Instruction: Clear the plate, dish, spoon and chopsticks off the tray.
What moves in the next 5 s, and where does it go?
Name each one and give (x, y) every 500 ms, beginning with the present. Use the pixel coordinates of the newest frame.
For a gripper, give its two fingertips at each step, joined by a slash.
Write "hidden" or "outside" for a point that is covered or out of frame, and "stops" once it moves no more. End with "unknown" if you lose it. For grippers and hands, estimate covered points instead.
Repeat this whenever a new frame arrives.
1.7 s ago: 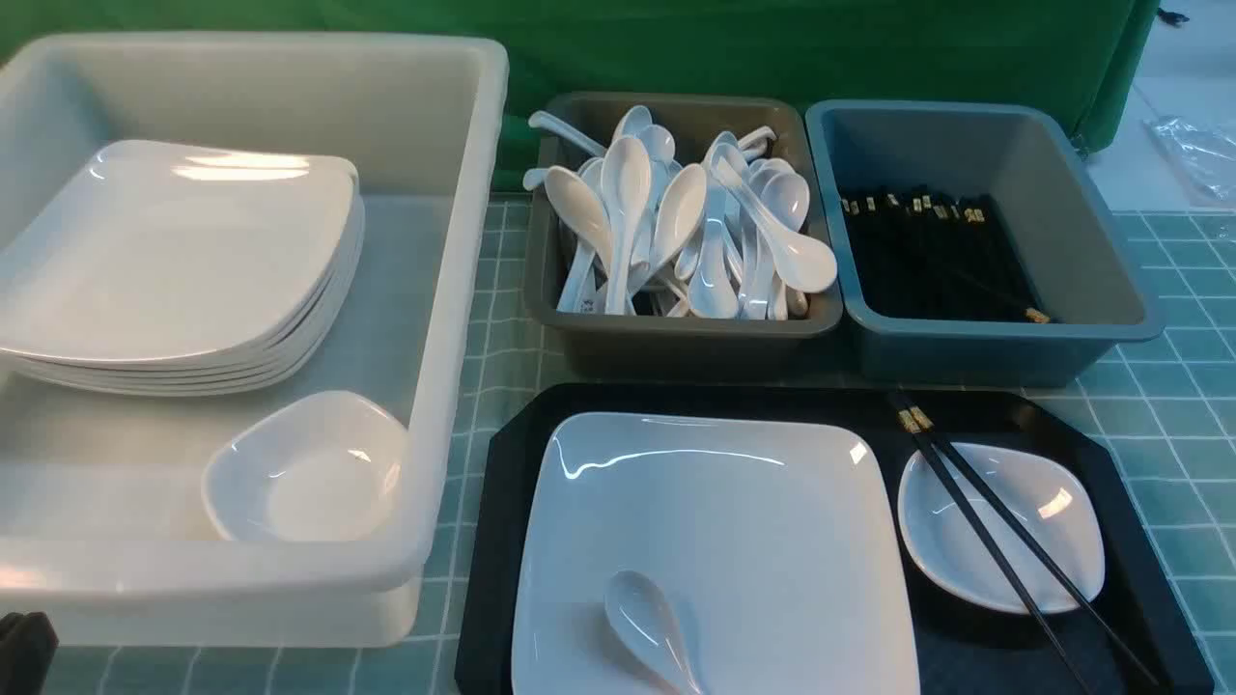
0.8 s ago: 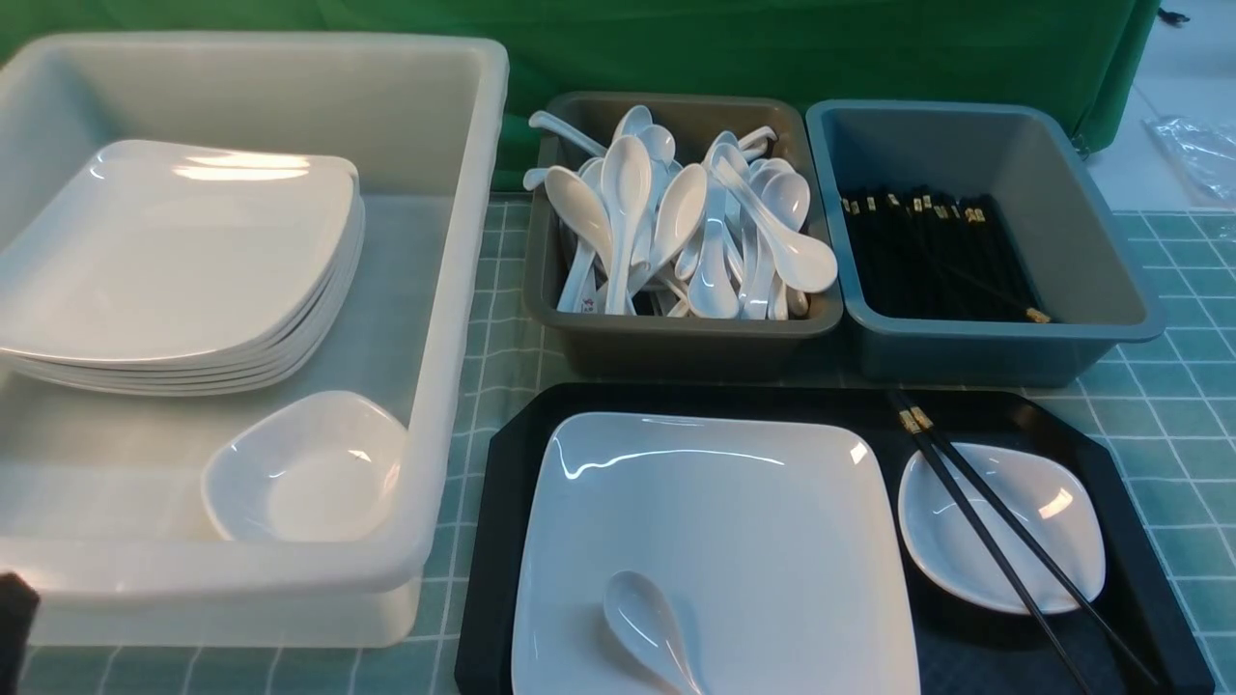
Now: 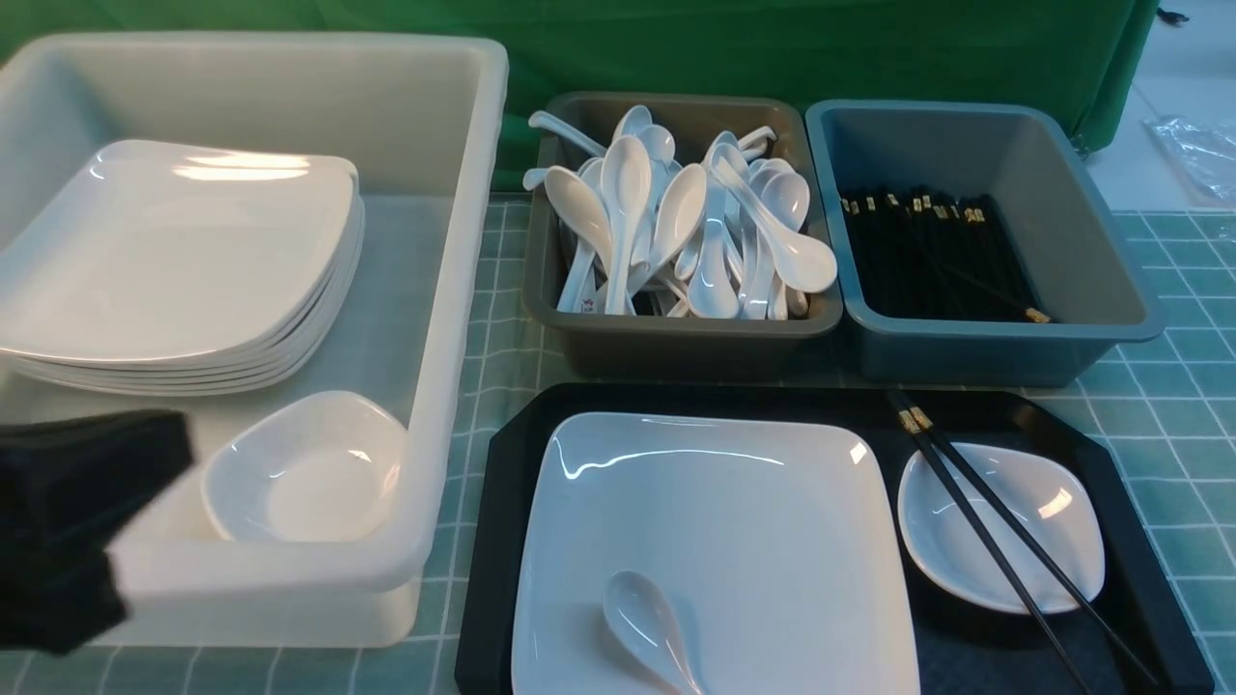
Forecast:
black chopstick with gold band: (991, 546) (991, 546) (991, 546) (991, 546) (991, 546) (993, 546) (1004, 439) (1002, 270) (952, 178) (937, 257) (937, 257)
black chopstick with gold band: (1031, 541) (1031, 541) (1031, 541) (1031, 541) (1031, 541) (1031, 541) (1026, 435) (1009, 266) (961, 176) (948, 257) (948, 257)
robot's left gripper: (207, 438)/(209, 438) (453, 433)/(455, 434) (452, 433)/(454, 434) (436, 449)/(438, 450) (415, 442)/(417, 443) (415, 444)/(417, 445) (416, 447)/(418, 449) (375, 309)/(377, 310) (379, 319)/(382, 320) (398, 373)/(400, 375) (382, 384)/(384, 386)
robot's right gripper: outside outside outside (1132, 476)/(1171, 470) (966, 530)/(1033, 503) (954, 539)/(1013, 511) (992, 533)/(1006, 525) (958, 192)/(974, 189) (922, 145)/(964, 149) (973, 206)/(985, 203) (986, 572)/(1030, 510)

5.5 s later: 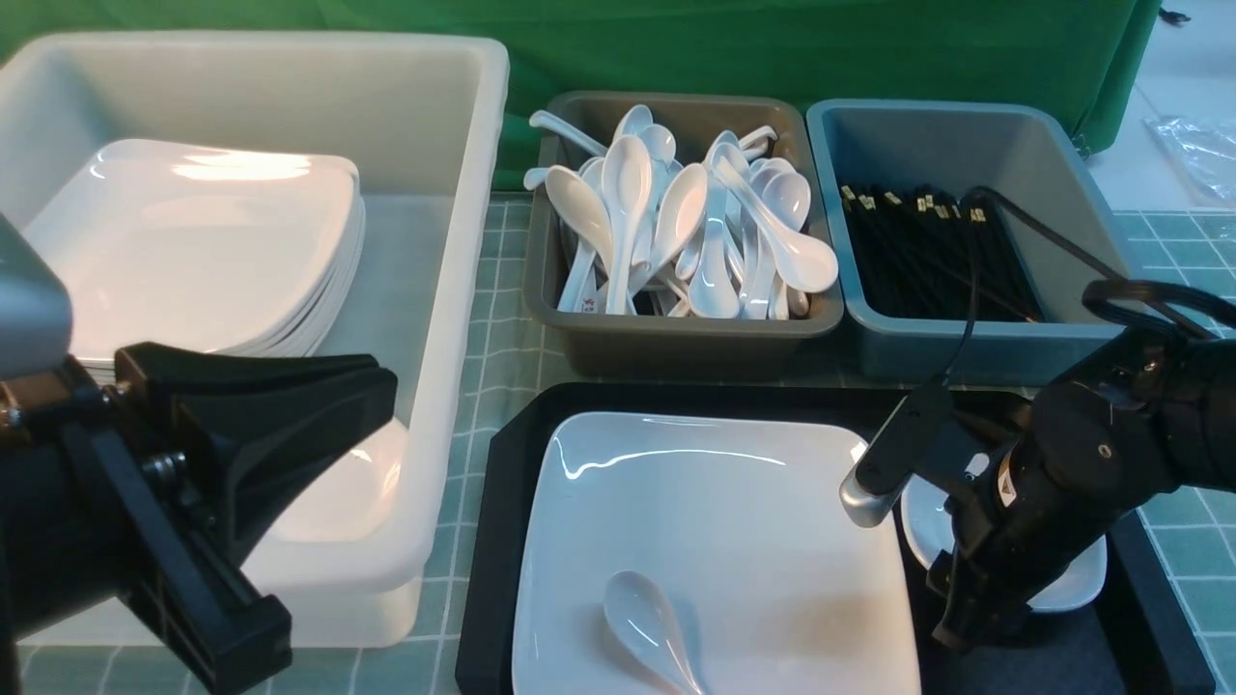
small white dish: (1002, 527) (962, 439) (662, 325) (294, 365) (295, 428) (303, 465) stops
white soup spoon: (659, 643) (659, 643) (659, 643) (659, 643) (659, 643) (659, 643) (659, 643) (659, 643) (657, 643) (659, 646) (676, 519)
robot's left gripper: (382, 384)/(384, 386) (365, 431)/(367, 433) (48, 514)/(51, 516) outside outside outside outside outside outside outside outside
robot's right gripper: (956, 614)/(988, 559) (987, 567)/(994, 557) (563, 312)/(570, 301) (230, 437)/(236, 427) (268, 487)/(281, 465) (258, 439)/(291, 386) (666, 503)/(686, 481) outside/(774, 655) outside/(777, 670) outside (718, 647)/(733, 634)

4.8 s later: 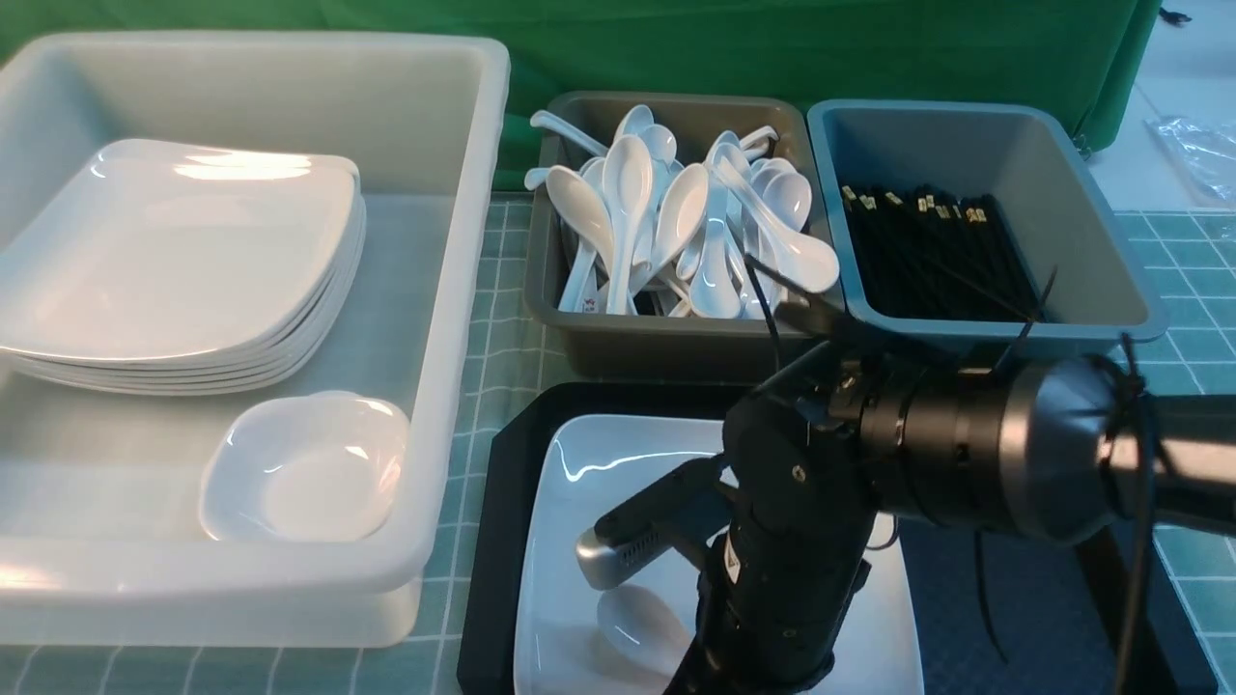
white soup spoon: (662, 651) (697, 322) (740, 248) (745, 215) stops
large white square plate: (715, 573) (715, 573) (715, 573) (715, 573) (715, 573) (720, 571) (725, 576) (735, 565) (763, 500) (465, 272) (141, 199)
robot's left gripper: outside outside (133, 592)/(135, 595) (378, 634)/(379, 637) outside (577, 685)/outside (594, 691)/outside outside (671, 570)/(673, 584) (344, 271)/(347, 283) (178, 169)/(183, 177)
robot's right gripper: outside (682, 322)/(699, 316) (709, 180)/(753, 180) (879, 196)/(888, 193) (1174, 529)/(1178, 527) (1222, 558)/(1227, 555) (1224, 571)/(1234, 565) outside outside outside (1137, 310)/(1140, 308)

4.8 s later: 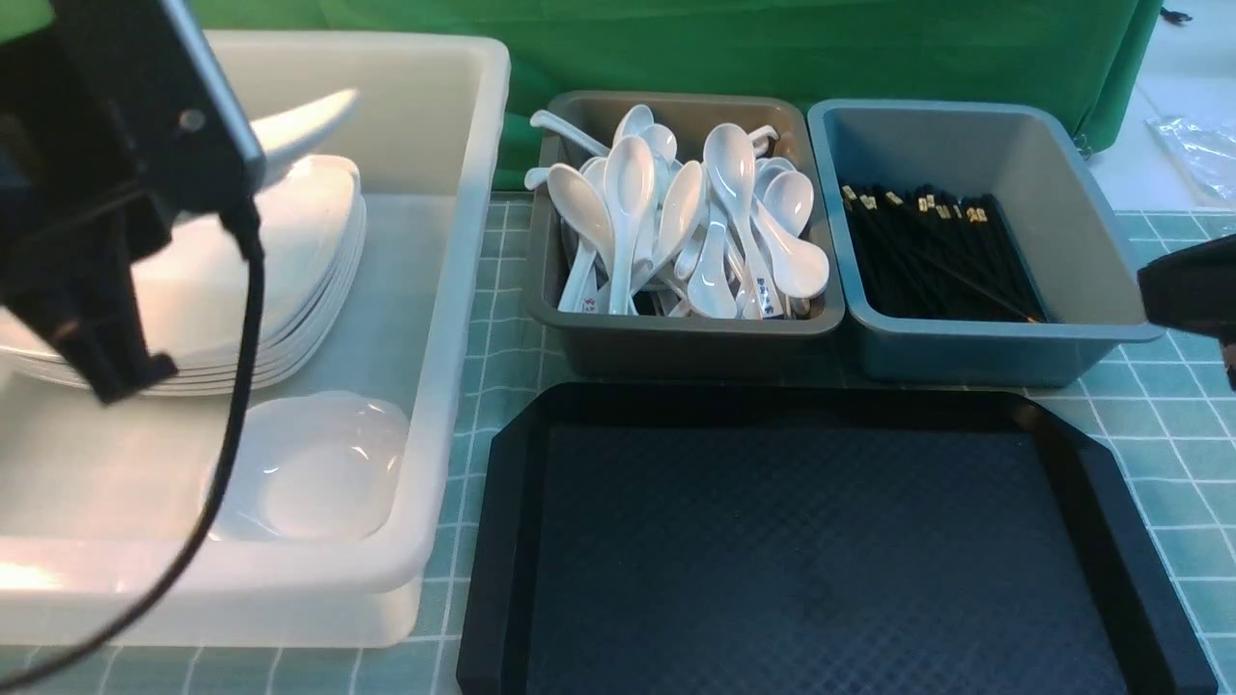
large white square plate: (135, 193) (149, 208) (163, 224) (178, 239) (169, 231) stops
robot's left gripper: (174, 179)/(179, 189) (192, 206)/(196, 214) (233, 268)/(235, 273) (256, 292)/(258, 296) (249, 240)/(302, 292) (295, 181)/(299, 182) (126, 417)/(128, 418) (224, 568)/(225, 569) (242, 620)/(244, 621) stops
robot's right gripper: (1156, 295)/(1159, 294) (1139, 331)/(1143, 329) (1131, 336)/(1134, 334) (1131, 337)/(1135, 334) (1131, 337)/(1134, 334) (1149, 387)/(1152, 385) (1164, 387)/(1168, 385) (1233, 245)/outside outside outside outside

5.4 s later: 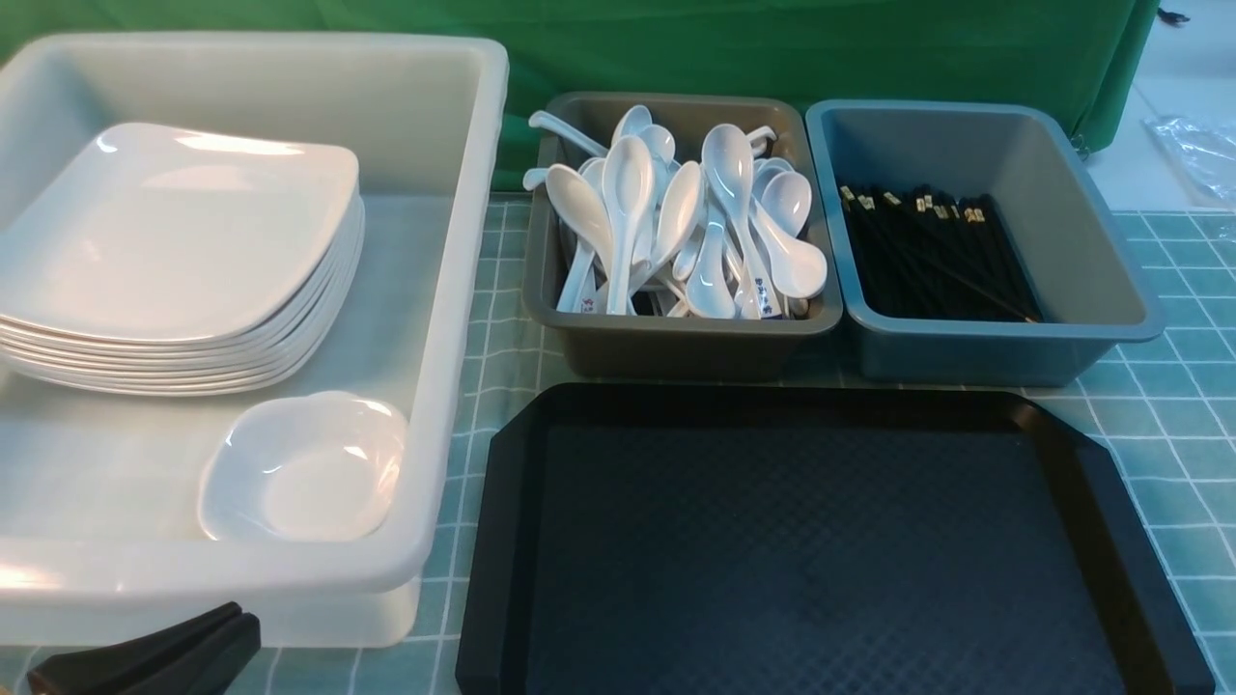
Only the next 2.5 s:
robot's left gripper: (243, 624)/(245, 626) (243, 624)/(245, 626) outside (25, 634)/(28, 634) stops

